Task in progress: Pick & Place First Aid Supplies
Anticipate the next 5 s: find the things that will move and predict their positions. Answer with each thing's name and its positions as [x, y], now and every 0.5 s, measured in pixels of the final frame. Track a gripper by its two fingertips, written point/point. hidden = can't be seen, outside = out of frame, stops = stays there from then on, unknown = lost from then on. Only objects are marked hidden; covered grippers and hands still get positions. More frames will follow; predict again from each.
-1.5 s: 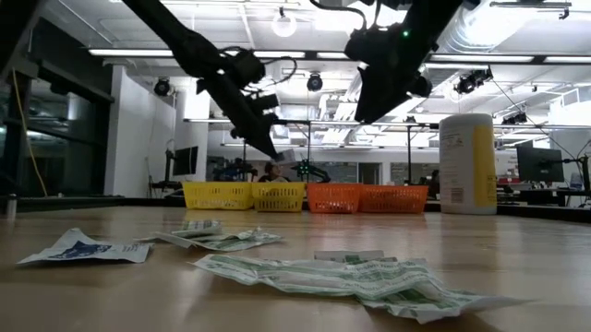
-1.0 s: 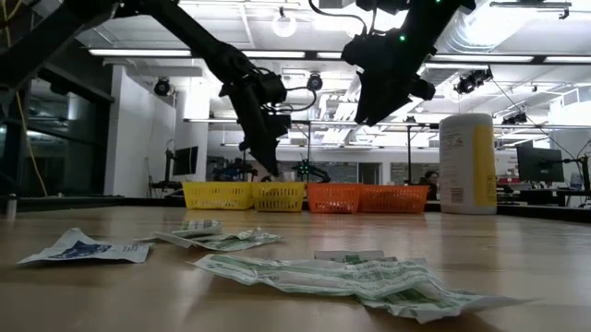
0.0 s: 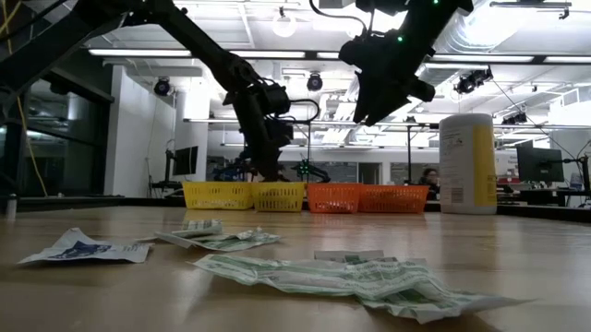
green and white bandage packet: [199, 229] [199, 229] [199, 229] [199, 229] [199, 229] [199, 229] [199, 229] [199, 230] [199, 225] [197, 220] [281, 164]
robot's left gripper: [273, 182]/[275, 182] [271, 157]/[276, 155] [256, 150]/[262, 145] [249, 135]/[254, 131] [227, 168]/[231, 163] [206, 217]/[209, 208] [197, 228]/[198, 218] [172, 251]/[169, 235] [174, 250]/[173, 245] [182, 233]/[182, 233] [257, 155]/[257, 155]
robot's right gripper: [357, 122]/[367, 125] [359, 124]/[367, 127] [362, 122]/[365, 128] [404, 128]/[401, 133] [435, 114]/[426, 121] [453, 105]/[441, 113] [457, 103]/[445, 112] [453, 104]/[443, 111] [449, 104]/[440, 111] [449, 104]/[440, 112] [425, 102]/[419, 107]

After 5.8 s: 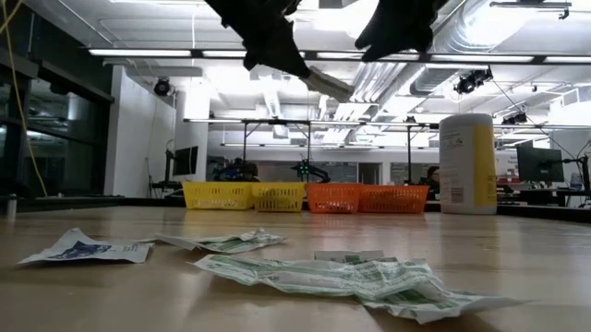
green and white bandage packet: [327, 84] [335, 81] [343, 78] [351, 75] [360, 103] [369, 132] [373, 160] [372, 175] [371, 180] [371, 183] hidden
robot's left gripper: [306, 75]/[306, 75] [322, 58]/[322, 58] [324, 55]/[324, 55] [321, 58]/[322, 57] [279, 80]/[283, 78] [261, 98]/[264, 95] [250, 109]/[252, 105] [251, 116]/[252, 112] stops
robot's right gripper: [359, 46]/[364, 59] [354, 65]/[362, 76] [358, 73]/[359, 76] [366, 84]/[366, 84] [401, 118]/[401, 118] [379, 136]/[379, 136] [374, 165]/[374, 165] [366, 176]/[366, 176] [370, 180]/[370, 180] [369, 180]/[373, 182] [370, 180]/[381, 184]

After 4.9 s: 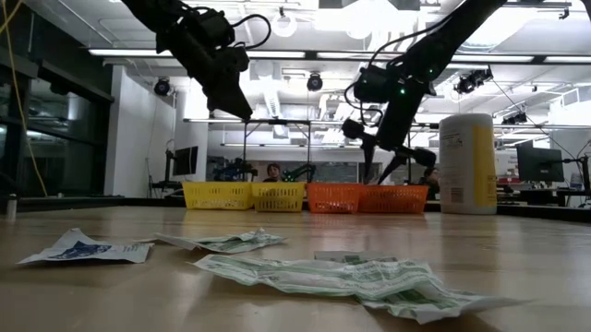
robot's left gripper: [249, 117]/[251, 113] [249, 117]/[251, 113] [249, 117]/[251, 113] [249, 118]/[251, 113] [249, 118]/[251, 113] [227, 127]/[228, 121] [186, 133]/[188, 121] [172, 157]/[170, 144] [182, 138]/[203, 119] [175, 165]/[200, 146] [206, 192]/[201, 183]
robot's right gripper: [367, 179]/[378, 183] [379, 181]/[390, 184] [373, 179]/[375, 179] [373, 191]/[373, 191] [367, 180]/[367, 180] [358, 124]/[358, 124] [354, 96]/[354, 96] [393, 92]/[393, 92] [415, 71]/[415, 71] [429, 62]/[429, 62] [435, 66]/[435, 66]

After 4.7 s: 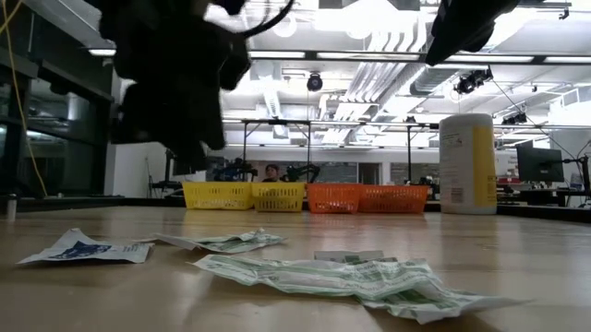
green and white bandage packet: [203, 238] [204, 236] [206, 234] [203, 229] [227, 195] [308, 112] [349, 55] [364, 40] [366, 39] [366, 48] [377, 92]
robot's left gripper: [200, 167]/[215, 149] [191, 213]/[181, 211] [163, 262]/[150, 266] [130, 283]/[127, 285] [178, 236]/[178, 236] [300, 124]/[300, 124] [343, 62]/[343, 62] [358, 46]/[358, 46] [356, 48]/[356, 48] [346, 51]/[347, 51] [268, 69]/[271, 70]
robot's right gripper: [431, 62]/[431, 62] [438, 67]/[438, 67] [445, 67]/[445, 67] [451, 67]/[451, 67] [449, 66]/[449, 66] [410, 44]/[410, 44] [382, 20]/[388, 28] [360, 24]/[369, 31] [365, 29]/[368, 31] [364, 40]/[364, 41] [365, 91]/[365, 91]

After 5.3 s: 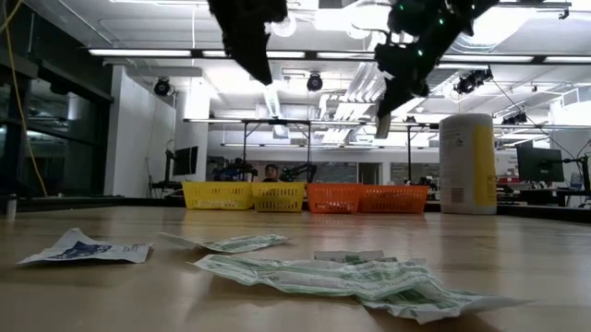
green and white bandage packet: [383, 118] [380, 143] [377, 173] [380, 183] hidden hidden hidden hidden hidden hidden hidden
robot's left gripper: [267, 84]/[269, 84] [276, 110]/[276, 104] [266, 119]/[266, 112] [272, 115]/[271, 108] [272, 115]/[272, 108] [272, 115]/[271, 109] [244, 132]/[243, 126] [190, 145]/[190, 136] [159, 150]/[163, 137] [98, 146]/[105, 130] [75, 156]/[86, 139]
robot's right gripper: [376, 115]/[376, 115] [375, 141]/[375, 141] [372, 173]/[372, 173] [377, 177]/[377, 177] [383, 180]/[387, 179] [367, 152]/[375, 152] [355, 132]/[360, 138] [367, 127]/[368, 135] [385, 94]/[383, 107] [374, 68]/[369, 86] [314, 23]/[313, 25]

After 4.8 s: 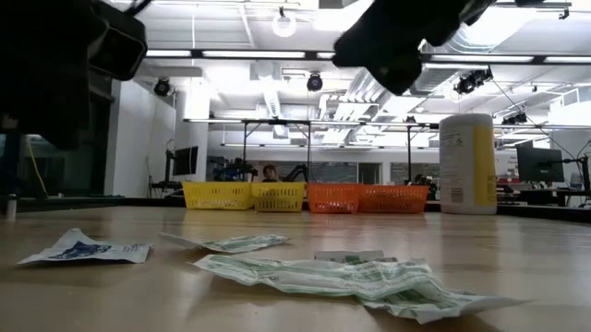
blue and white wipe packet: [86, 249] [86, 249] [86, 249] [86, 249] [73, 246] [70, 249] [70, 246] [71, 253] [118, 209] hidden hidden
robot's left gripper: [74, 148]/[83, 131] [76, 190]/[87, 173] [73, 197]/[84, 182] [72, 198]/[83, 183] [73, 198]/[85, 183] [32, 249]/[48, 234] [54, 251]/[81, 223] [67, 245]/[72, 240] [95, 228]/[96, 228] [192, 82]/[192, 82] outside
robot's right gripper: [343, 49]/[341, 59] [209, 17]/[209, 18] [101, 185]/[101, 185] [125, 214]/[125, 214] [134, 264]/[134, 264] [142, 271]/[142, 271] [146, 280]/[146, 280] [147, 285]/[147, 285] [189, 195]/[189, 195] outside outside

